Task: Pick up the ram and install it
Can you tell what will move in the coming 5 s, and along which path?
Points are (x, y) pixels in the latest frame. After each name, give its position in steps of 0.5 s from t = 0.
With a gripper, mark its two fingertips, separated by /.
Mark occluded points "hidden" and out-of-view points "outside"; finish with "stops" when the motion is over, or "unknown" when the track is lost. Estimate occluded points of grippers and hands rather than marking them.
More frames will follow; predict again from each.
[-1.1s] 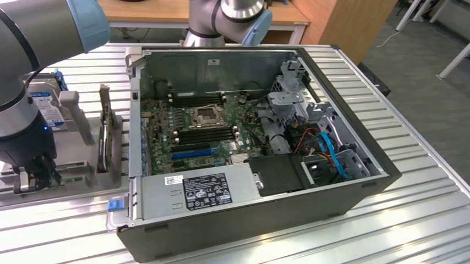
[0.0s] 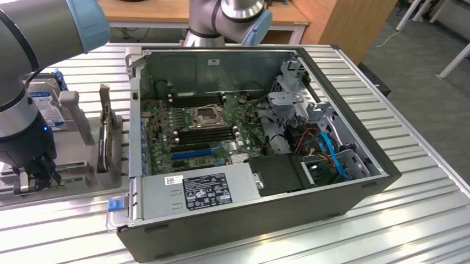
green RAM stick: (41, 186) (41, 186) (41, 186) (41, 185) (40, 185) (40, 183) (39, 181) (37, 179) (35, 175) (33, 171) (30, 167)
gripper: (54, 183)/(54, 185) (54, 183)/(54, 185) (54, 184)/(54, 184) (54, 184)/(54, 184) (53, 182)/(53, 183) (52, 181)/(51, 181) (50, 178)/(50, 179) (48, 176)/(48, 176) (46, 172)/(45, 173) (42, 168)/(42, 168) (39, 163)/(39, 163)

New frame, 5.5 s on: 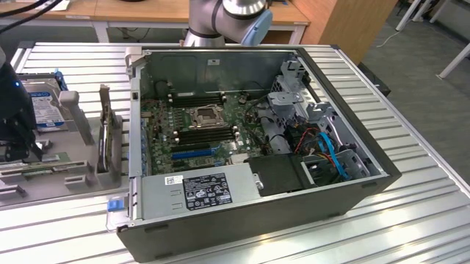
green RAM stick: (27, 164) (24, 158) (21, 153) (17, 147) (14, 141) (11, 136) (8, 131) (5, 126) (3, 122) (2, 118) (1, 114)
gripper: (35, 158)/(35, 159) (32, 153)/(32, 154) (28, 148)/(28, 149) (24, 142)/(24, 143) (20, 137)/(20, 138) (16, 132)/(16, 133) (13, 127)/(12, 128) (9, 122)/(9, 123) (5, 117)/(5, 118) (3, 113)/(2, 114) outside

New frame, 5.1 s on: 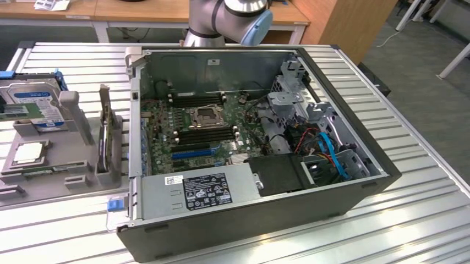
green RAM stick: (1, 113) (1, 113) (3, 113) (9, 112) (15, 112) (20, 112) (28, 111) (39, 110) (50, 110) (62, 109) (77, 108)
gripper: outside outside outside (7, 108)/(6, 109) (19, 107)/(19, 108) (32, 107)/(31, 107) (44, 106)/(44, 107) (58, 105)/(57, 106) (71, 104)/(71, 105) (85, 104)/(85, 104) (100, 103)/(100, 103)

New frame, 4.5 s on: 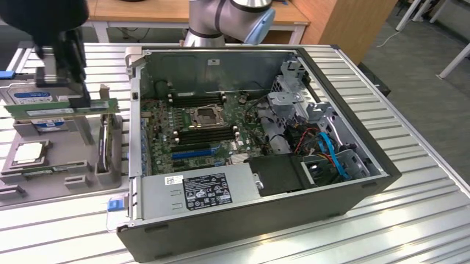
green RAM stick: (62, 109) (77, 108) (92, 107) (107, 106) (123, 105) (137, 104) (151, 102) (161, 102) (172, 101) (181, 101) (191, 100)
gripper: (85, 104)/(85, 104) (100, 103)/(100, 103) (115, 102)/(115, 102) (129, 101)/(129, 102) (142, 100)/(142, 101) (155, 100)/(155, 100) (167, 99)/(167, 99) (177, 98)/(178, 99) (188, 98)/(188, 98) (198, 97)/(198, 98) (207, 97)/(207, 97)

